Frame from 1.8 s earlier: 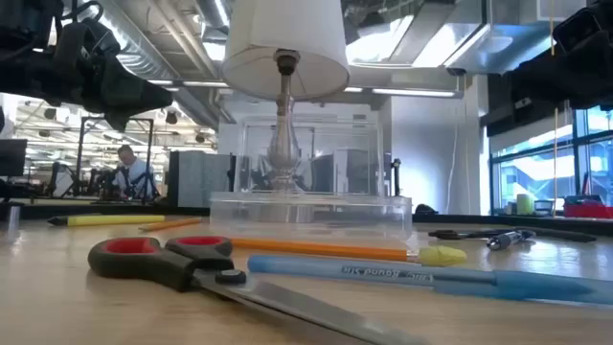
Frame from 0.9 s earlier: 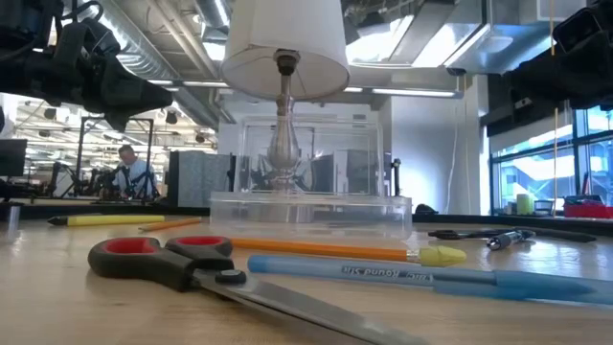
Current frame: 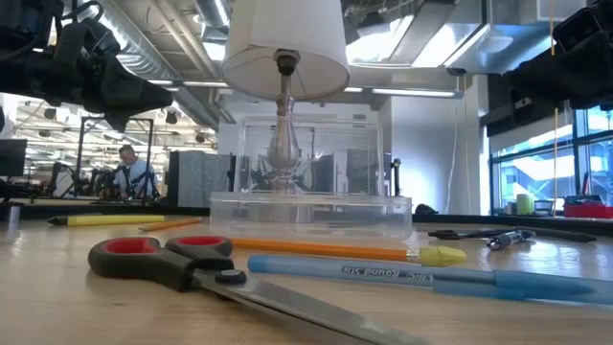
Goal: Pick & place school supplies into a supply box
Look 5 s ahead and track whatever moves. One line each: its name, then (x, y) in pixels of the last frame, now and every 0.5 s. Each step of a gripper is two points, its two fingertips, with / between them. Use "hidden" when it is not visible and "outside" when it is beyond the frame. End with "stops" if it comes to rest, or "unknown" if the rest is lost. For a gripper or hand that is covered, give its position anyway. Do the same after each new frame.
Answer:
robot's right gripper: (524, 67)/(510, 76) (524, 67)/(511, 75) (524, 67)/(511, 75) (524, 67)/(511, 75) (524, 66)/(511, 75) (497, 53)/(491, 64) (494, 104)/(499, 109) (495, 129)/(501, 133) (505, 160)/(526, 162) (521, 193)/(542, 188) (512, 198)/(532, 195)

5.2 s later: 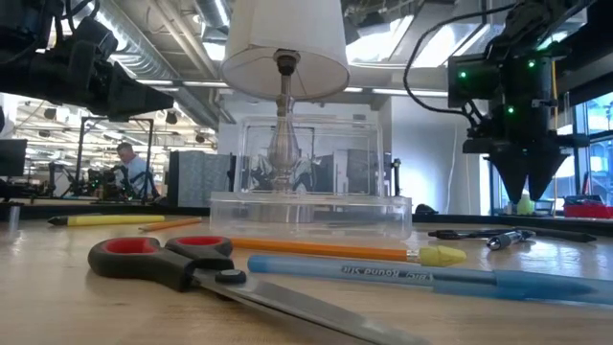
dark grey pen: (539, 233) (541, 233) (544, 231) (548, 227) (498, 195) (426, 170) (365, 162) (334, 183) (330, 200) (325, 230) (329, 223)
robot's right gripper: (517, 204)/(537, 202) (517, 236)/(537, 236) (525, 238)/(536, 237) (522, 236)/(527, 235) (458, 198)/(461, 199) (408, 117)/(409, 122) (325, 108)/(325, 112) (296, 169)/(297, 170) (295, 183)/(297, 184) (285, 157)/(290, 163) (279, 143)/(283, 149)

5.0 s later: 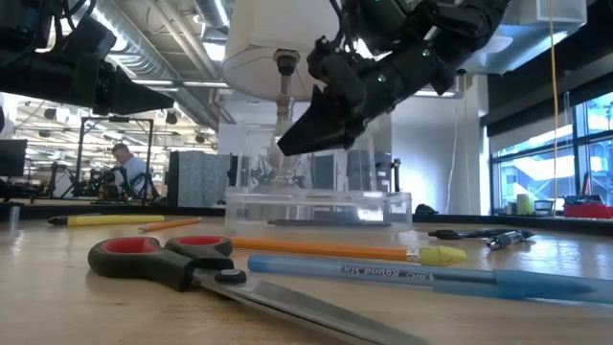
robot's left gripper: (173, 104)/(173, 103) (173, 105)/(173, 104) (166, 116)/(168, 115) (140, 141)/(143, 142) (132, 157)/(136, 157) (132, 155)/(145, 153) (109, 168)/(125, 169) (85, 190)/(104, 194) (76, 207)/(97, 211) (72, 220)/(93, 224) (86, 221)/(91, 222)
robot's right gripper: (279, 143)/(283, 149) (307, 66)/(306, 80) (439, 63)/(434, 76) (453, 104)/(449, 112) (458, 114)/(453, 121) (461, 121)/(456, 127) (463, 123)/(457, 129) (464, 125)/(459, 131) (465, 127)/(460, 132) stops

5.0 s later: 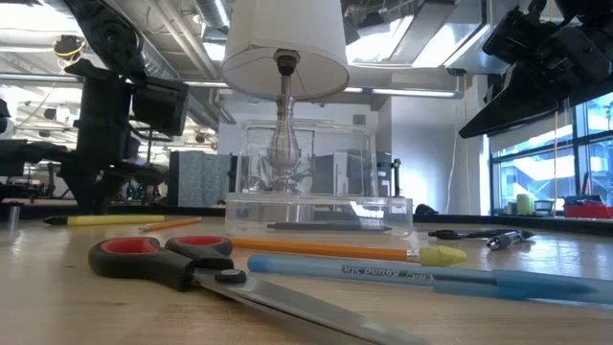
black felt-tip pen: (81, 218) (77, 213) (84, 149) (147, 108) (218, 88) (303, 147) (312, 183) (308, 203) (305, 205) (309, 226) (309, 226)
robot's left gripper: (86, 221)/(91, 222) (92, 213)/(95, 214) (96, 154)/(98, 155) (139, 105)/(141, 105) (265, 77)/(265, 75) (337, 136)/(339, 136) (334, 172)/(335, 172) (331, 195)/(333, 197) (330, 195)/(333, 197) (330, 150)/(337, 151) (292, 66)/(295, 61)
robot's right gripper: (469, 128)/(463, 134) (469, 129)/(463, 134) (469, 129)/(463, 134) (469, 129)/(463, 134) (470, 130)/(464, 136) (480, 129)/(470, 136) (480, 130)/(470, 137) (480, 130)/(471, 137) (480, 130)/(471, 137) (498, 154)/(488, 158) (510, 167)/(497, 169)

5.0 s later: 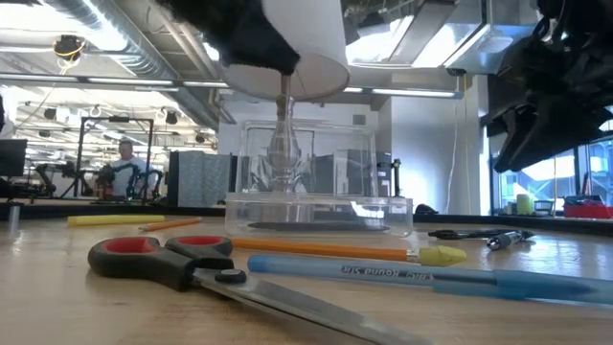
black ballpoint pen: (481, 234) (481, 234) (481, 234) (481, 234) (475, 233) (493, 230) (457, 174) (379, 147) (330, 196) (326, 221) (326, 221)
robot's left gripper: (292, 66)/(295, 61) (254, 67)/(255, 60) (252, 73)/(253, 66) (252, 73)/(253, 66) (252, 74)/(253, 67) (252, 74)/(253, 68) (252, 74)/(253, 68) (252, 74)/(253, 67) (251, 76)/(253, 69) (251, 78)/(252, 72) (250, 80)/(251, 74)
robot's right gripper: (510, 167)/(497, 169) (501, 197)/(491, 196) (511, 227)/(497, 222) (515, 246)/(503, 243) (513, 246)/(508, 245) (526, 237)/(521, 236) (484, 177)/(481, 177) (388, 144)/(386, 145) (351, 207)/(350, 206) (355, 218)/(353, 216) (362, 179)/(359, 177)

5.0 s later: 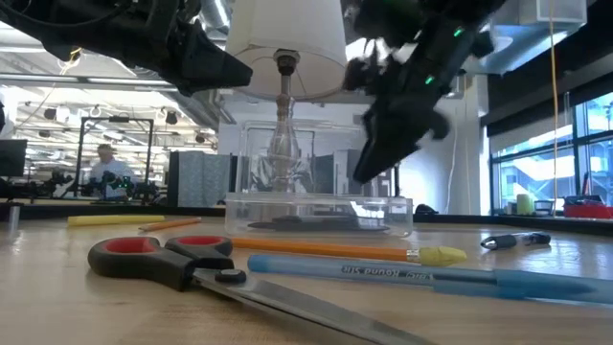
yellow highlighter: (116, 219) (116, 219) (116, 219) (116, 219) (116, 219) (116, 219) (120, 214) (126, 204) (132, 194) (175, 151) (236, 88)
robot's left gripper: (250, 80)/(251, 74) (223, 115)/(228, 114) (167, 149)/(172, 149) (165, 149)/(173, 149) (129, 169)/(144, 169) (93, 204)/(109, 208) (77, 223)/(91, 228) (84, 225)/(90, 227) (106, 202)/(112, 203) (150, 162)/(155, 160) (222, 99)/(224, 94)
robot's right gripper: (362, 179)/(359, 177) (454, 147)/(448, 151) (474, 171)/(468, 173) stops

